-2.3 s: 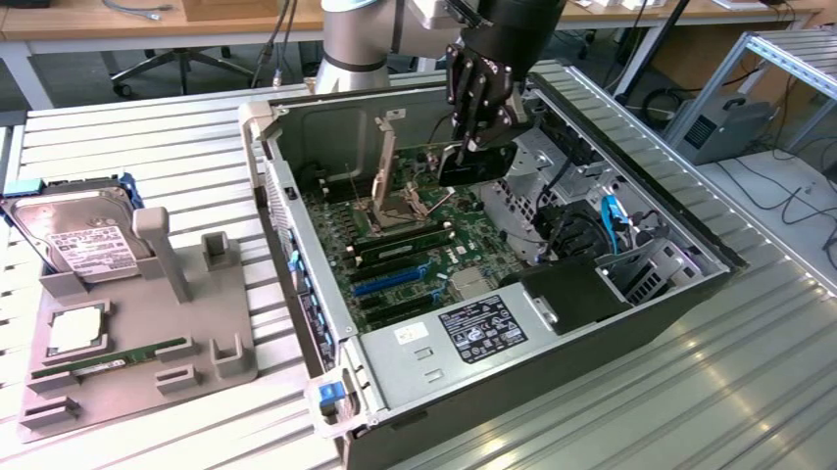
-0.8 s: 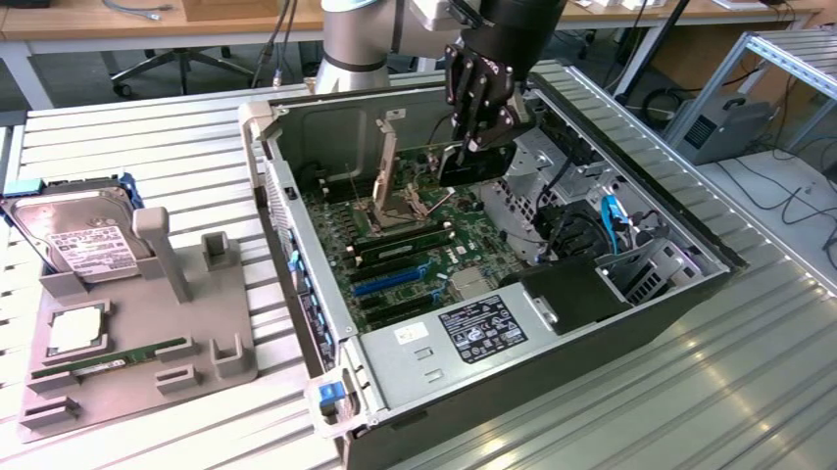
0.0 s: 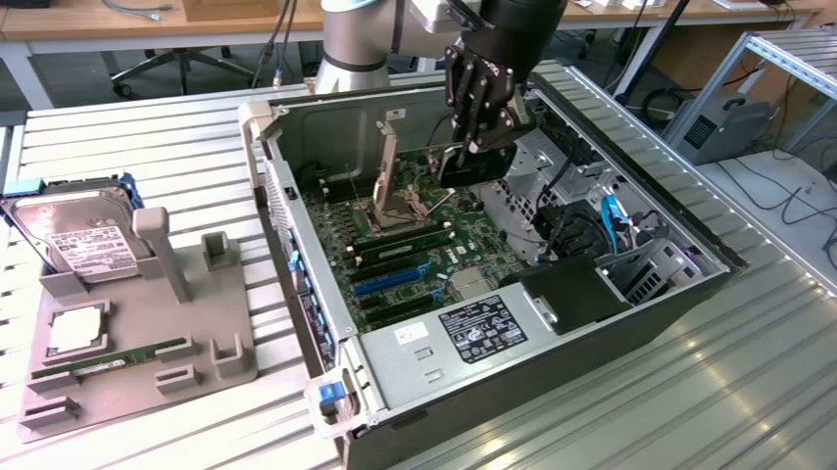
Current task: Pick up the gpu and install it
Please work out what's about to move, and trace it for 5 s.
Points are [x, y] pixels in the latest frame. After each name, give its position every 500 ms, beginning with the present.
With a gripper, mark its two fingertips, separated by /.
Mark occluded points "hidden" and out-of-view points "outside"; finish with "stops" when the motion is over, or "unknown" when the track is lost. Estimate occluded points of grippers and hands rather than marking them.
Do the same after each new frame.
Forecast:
graphics card with metal bracket: [443, 167] [443, 168] [443, 169] [442, 170] [442, 171] [441, 172] [440, 174] [439, 176] [439, 179] [441, 185] [443, 190]
gripper: [525, 152]/[531, 161] [525, 153]/[531, 162] [525, 153]/[531, 163] [524, 153]/[530, 163] [524, 154]/[530, 164] [523, 155]/[529, 165] [522, 155]/[528, 165] [520, 157]/[526, 166] [519, 161]/[525, 171] [521, 167]/[527, 177] [525, 174]/[532, 184]

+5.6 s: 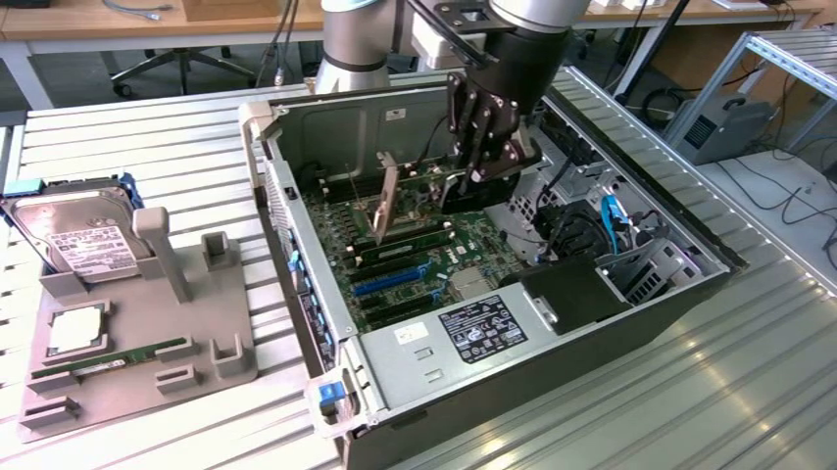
graphics card with metal bracket: [446, 196] [446, 197] [446, 198] [446, 200] [446, 206] [446, 209] [446, 210] [446, 211] [446, 211] [450, 226] [452, 236]
gripper: [525, 176]/[532, 187] [525, 177]/[531, 187] [525, 178]/[531, 189] [524, 179]/[530, 189] [523, 189]/[529, 200] [523, 190]/[529, 200] [523, 190]/[529, 201] [523, 191]/[529, 202] [523, 192]/[529, 202] [526, 206]/[532, 217] [528, 212]/[534, 223]

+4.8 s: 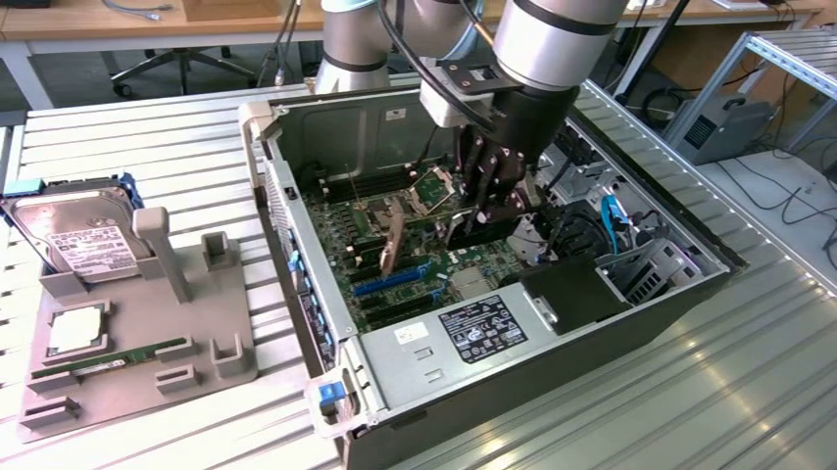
graphics card with metal bracket: [452, 235] [452, 237] [452, 239] [447, 235] [438, 223] [440, 223] [441, 224] [441, 225] stops

